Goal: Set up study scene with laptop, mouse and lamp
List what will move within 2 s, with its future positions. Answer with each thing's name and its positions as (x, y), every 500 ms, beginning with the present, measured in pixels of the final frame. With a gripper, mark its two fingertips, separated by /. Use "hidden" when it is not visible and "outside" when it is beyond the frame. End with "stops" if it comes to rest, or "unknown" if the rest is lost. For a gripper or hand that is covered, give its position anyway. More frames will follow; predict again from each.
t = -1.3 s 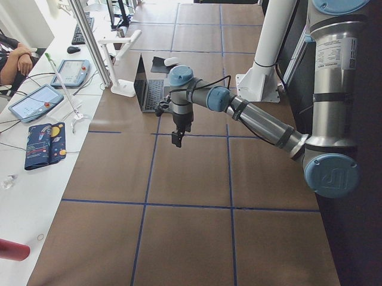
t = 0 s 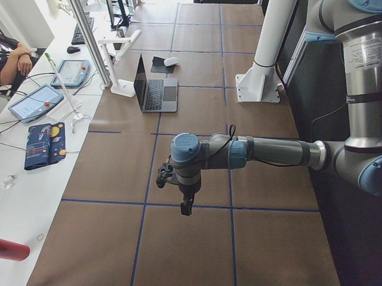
robot's left gripper: (189, 211)/(195, 190) (193, 218)/(198, 197) stops

